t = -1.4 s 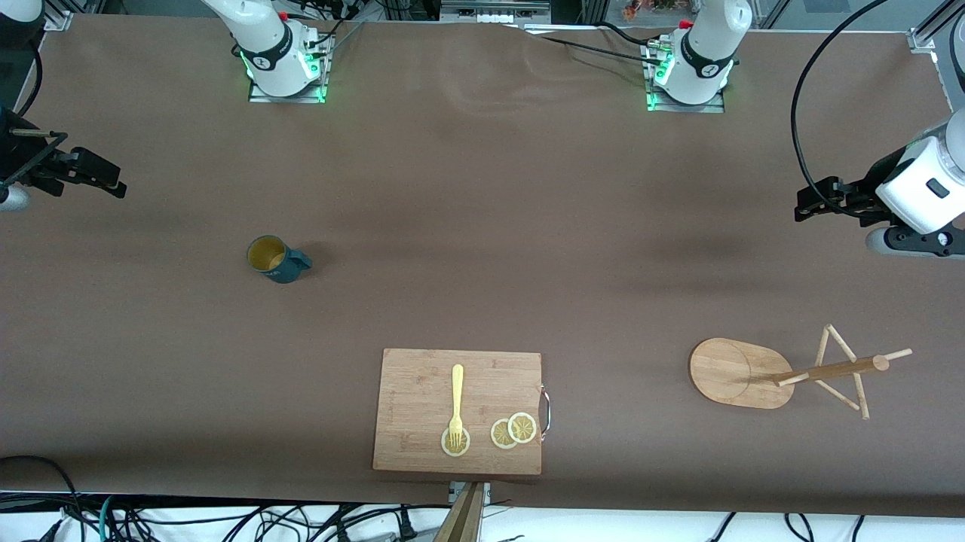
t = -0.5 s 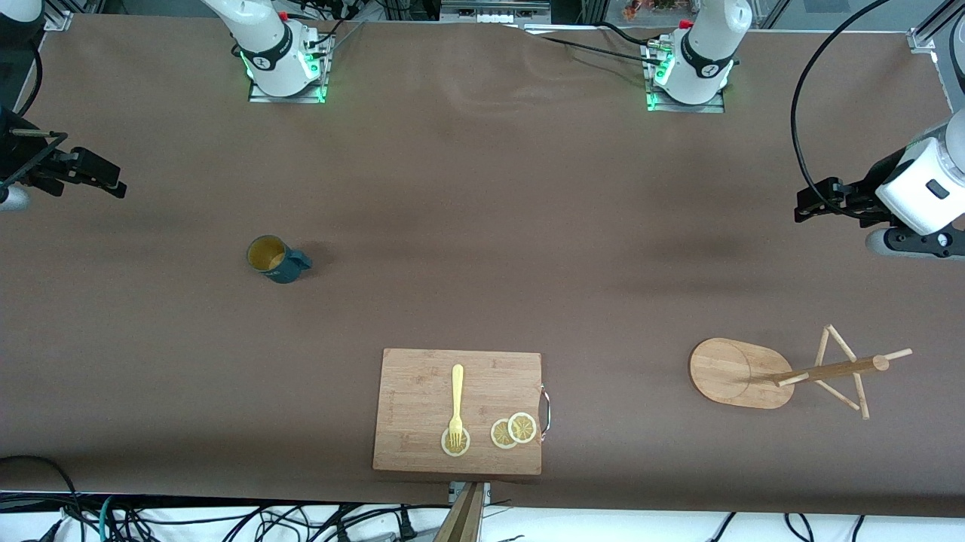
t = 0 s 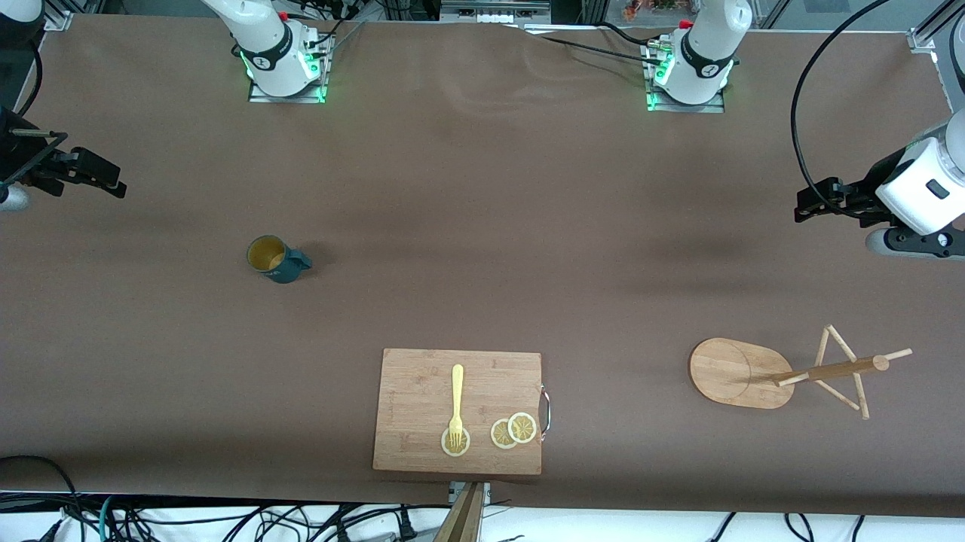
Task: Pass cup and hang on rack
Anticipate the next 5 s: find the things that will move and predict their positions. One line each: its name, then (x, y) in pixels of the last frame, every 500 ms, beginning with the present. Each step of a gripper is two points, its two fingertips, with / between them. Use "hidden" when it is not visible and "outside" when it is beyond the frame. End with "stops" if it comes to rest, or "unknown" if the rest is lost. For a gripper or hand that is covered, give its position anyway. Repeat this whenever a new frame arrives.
teal cup with yellow inside: (276, 259) (276, 259) (276, 259) (276, 259) (276, 259) (276, 259) (276, 259) (276, 260) (278, 264) (293, 258) (368, 265)
robot's right gripper: (63, 191)/(121, 192) (64, 190)/(121, 192) (66, 188)/(123, 190) (117, 211)/(168, 211) (168, 246)/(213, 245) (211, 253)/(252, 251) (229, 264)/(261, 262) (250, 266)/(253, 266) (246, 268)/(248, 268) (261, 265)/(263, 265) (338, 271)/(340, 271)

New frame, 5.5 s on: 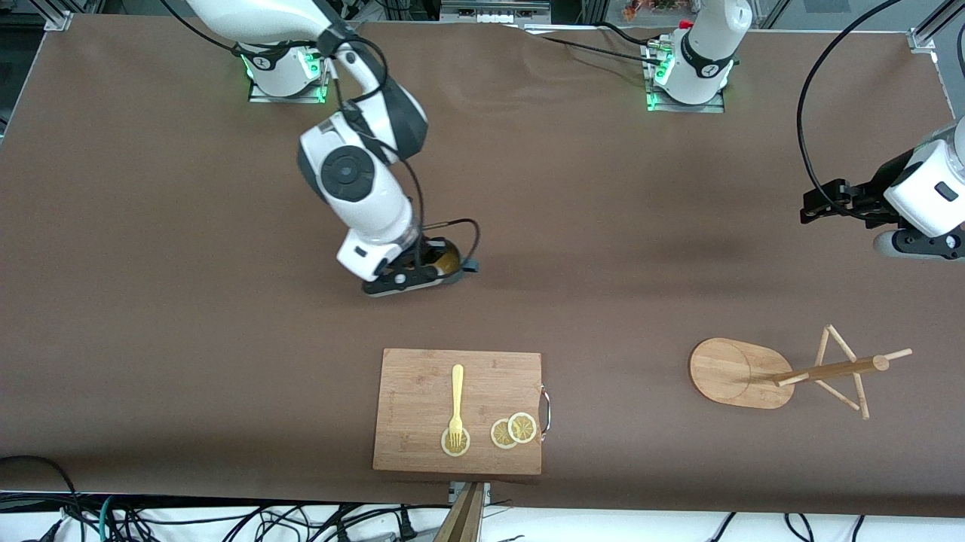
teal cup with yellow inside: (449, 262) (502, 262) (505, 263) stops
robot's left gripper: (804, 217)/(863, 221) (801, 217)/(860, 222) (801, 214)/(859, 219) (780, 200)/(835, 221) (721, 176)/(746, 219) (653, 194)/(658, 239) (602, 208)/(605, 249) (558, 228)/(566, 265) (534, 247)/(541, 284) (526, 249)/(532, 285) (524, 264)/(525, 274)
robot's right gripper: (423, 269)/(425, 269) (478, 270)/(480, 270) (490, 272)/(492, 272) (474, 274)/(503, 266) (384, 247)/(435, 240) (197, 226)/(256, 222) (94, 219)/(152, 221) (45, 188)/(102, 192) (54, 175)/(113, 178) (53, 191)/(113, 193) (54, 191)/(114, 193)

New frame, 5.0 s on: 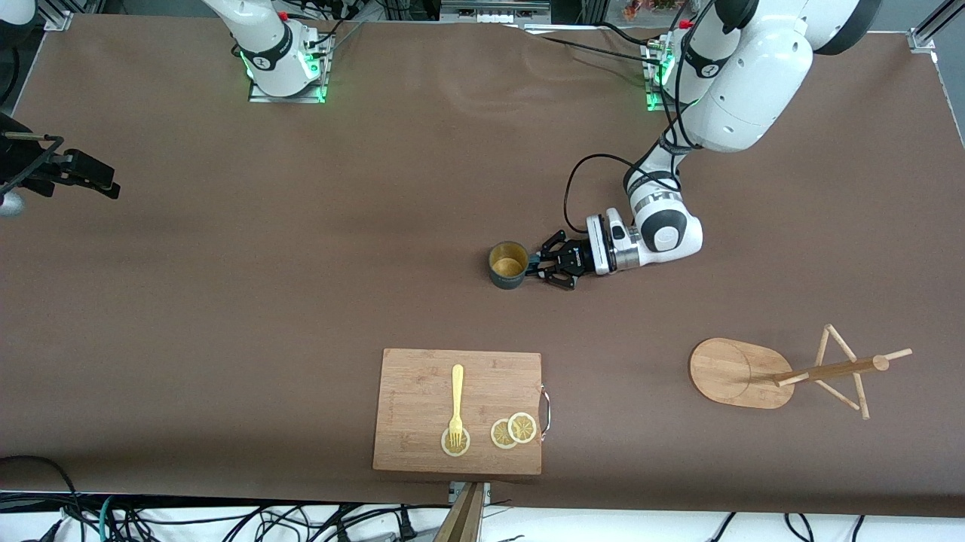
teal cup with yellow inside: (510, 265) (529, 278) (598, 282) (688, 278) (762, 272) (789, 288) (817, 304) (829, 316) (830, 324) (825, 331) (822, 335)
robot's left gripper: (523, 263)/(525, 275) (537, 273)/(539, 281) (599, 268)/(600, 277) (708, 250)/(704, 257) (769, 244)/(761, 247) (797, 262)/(786, 264) (826, 275)/(814, 276) (834, 287)/(821, 288) (834, 298)/(821, 299) (835, 303)/(821, 304) (855, 294)/(815, 299)
robot's right gripper: (54, 191)/(114, 193) (57, 191)/(117, 192) (59, 191)/(118, 192) (60, 191)/(120, 192) (61, 191)/(121, 192) (65, 191)/(125, 192) (65, 191)/(125, 192) (66, 190)/(126, 191) (79, 187)/(138, 186) stops

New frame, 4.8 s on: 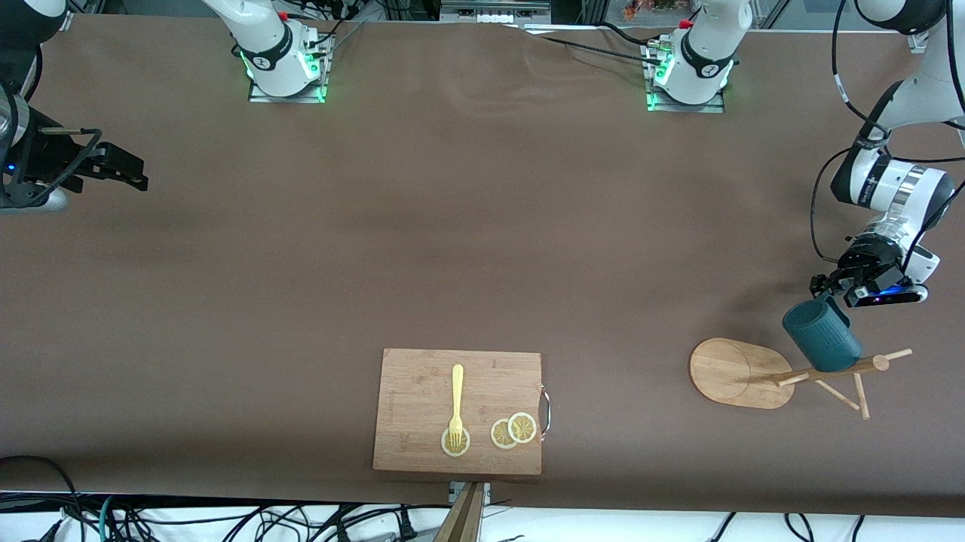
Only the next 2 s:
robot's left gripper: (846, 302)/(820, 305) (851, 262)/(810, 268) (838, 204)/(832, 217) (831, 203)/(873, 218) (811, 197)/(873, 207)

